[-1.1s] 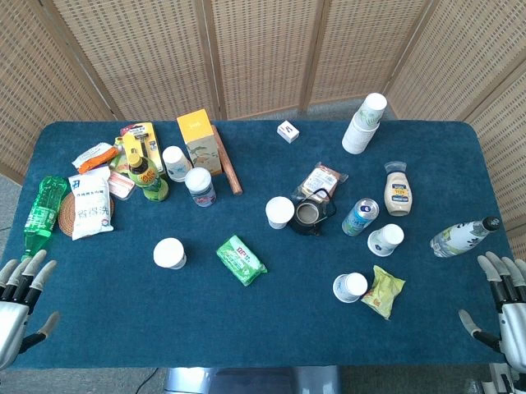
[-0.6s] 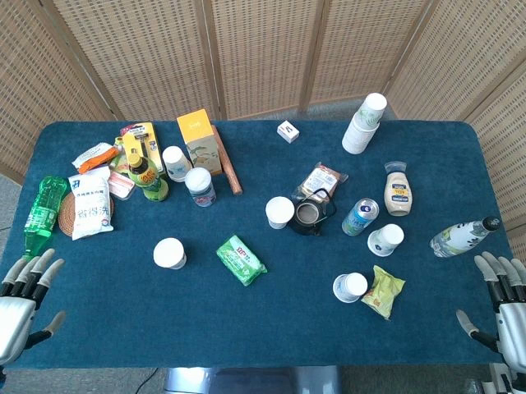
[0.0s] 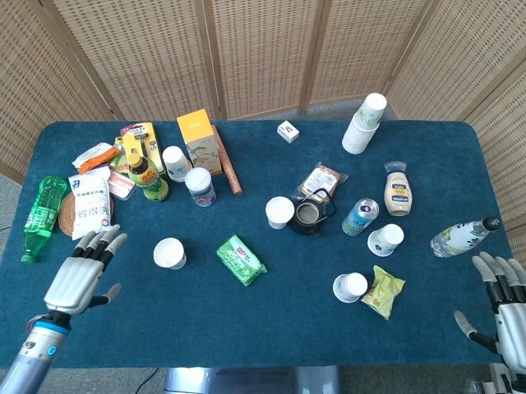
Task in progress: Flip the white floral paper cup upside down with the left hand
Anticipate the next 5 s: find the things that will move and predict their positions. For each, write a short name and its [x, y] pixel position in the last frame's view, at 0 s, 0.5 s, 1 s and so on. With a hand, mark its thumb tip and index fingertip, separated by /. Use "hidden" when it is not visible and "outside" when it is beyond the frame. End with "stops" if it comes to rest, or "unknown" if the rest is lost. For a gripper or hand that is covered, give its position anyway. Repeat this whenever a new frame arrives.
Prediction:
white floral paper cup: [170, 254] [170, 254] [170, 254] [170, 254] [172, 255] [180, 259] [196, 266] [186, 272] stops
left robot hand: [119, 285]/[126, 236] [145, 281]/[153, 233] [160, 276]/[169, 230] [168, 271]/[176, 225] [171, 269]/[177, 223] [178, 273]/[181, 226] [192, 278]/[187, 232] [186, 284]/[187, 238] [182, 288]/[193, 242] [183, 292]/[199, 248] [187, 291]/[204, 252]
right robot hand: [456, 312]/[473, 257] [461, 314]/[480, 259] [465, 313]/[485, 258] [467, 311]/[489, 257] [466, 311]/[488, 257] [464, 311]/[485, 257] [463, 312]/[483, 257] stops

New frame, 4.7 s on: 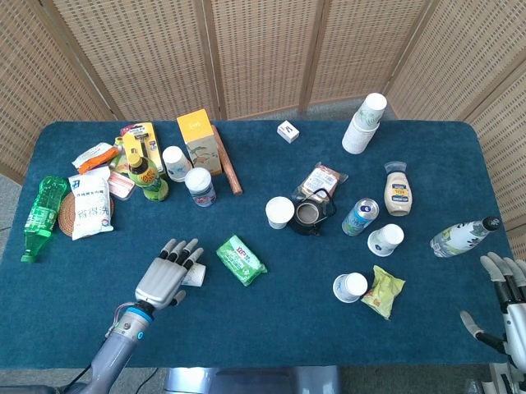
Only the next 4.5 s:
white floral paper cup: [186, 272] [186, 272] [185, 272] [182, 270] [172, 265] [173, 262] [184, 261] [189, 261] stops
left robot hand: [184, 292]/[202, 250] [188, 290]/[205, 254] [190, 287]/[201, 256] [188, 283]/[194, 252] [180, 277]/[180, 245] [181, 274]/[178, 240] [183, 273]/[180, 238] [178, 274]/[174, 235] [148, 280]/[145, 233] [91, 293]/[87, 242]
right robot hand: [462, 312]/[481, 257] [462, 312]/[481, 257] [459, 313]/[478, 258] [457, 314]/[474, 258] [455, 314]/[471, 259] stops

